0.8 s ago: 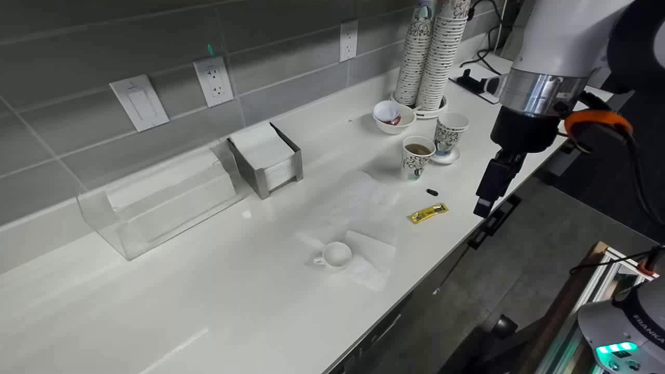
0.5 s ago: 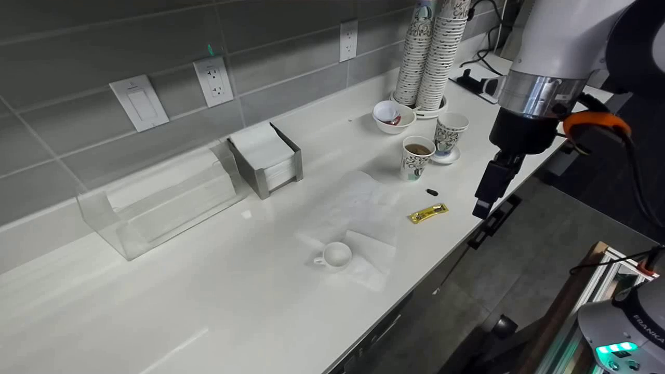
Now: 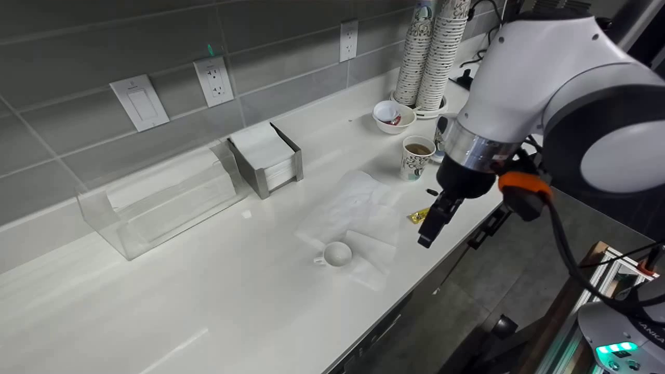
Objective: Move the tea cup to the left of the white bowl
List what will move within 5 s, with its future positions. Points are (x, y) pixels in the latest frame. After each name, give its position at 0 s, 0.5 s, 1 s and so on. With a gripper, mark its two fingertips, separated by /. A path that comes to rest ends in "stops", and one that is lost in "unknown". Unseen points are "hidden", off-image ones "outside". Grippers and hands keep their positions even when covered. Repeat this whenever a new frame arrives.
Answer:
small white tea cup: (336, 256) (336, 256) (336, 256) (336, 255) (337, 254) (336, 259) (326, 241) (317, 207) (323, 165) (334, 130) (340, 127)
gripper: (442, 217)/(424, 242) (393, 220)/(372, 246) (364, 228)/(342, 255) (353, 231)/(336, 251) (352, 241)/(346, 248) (347, 252)/(345, 255) (330, 231)/(328, 234) (329, 211)/(326, 213) (332, 161)/(329, 162) (349, 125)/(346, 125) (354, 118)/(351, 119)

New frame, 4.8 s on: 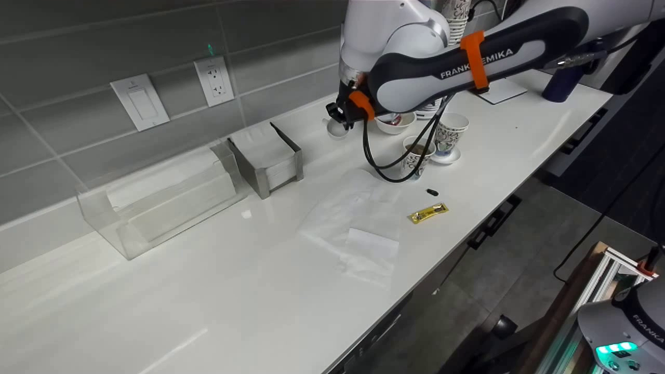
small white tea cup: (337, 128) (345, 126) (354, 125) (360, 125) (359, 130) (359, 136) stops
gripper: (349, 125)/(347, 126) (365, 114)/(362, 114) (369, 127)/(366, 127) (371, 127)/(369, 127) (370, 130)/(368, 130) (369, 139)/(367, 138) (368, 141)/(360, 139) (376, 134)/(353, 131) (406, 118)/(378, 121) (442, 118)/(419, 122) (460, 124)/(437, 125)

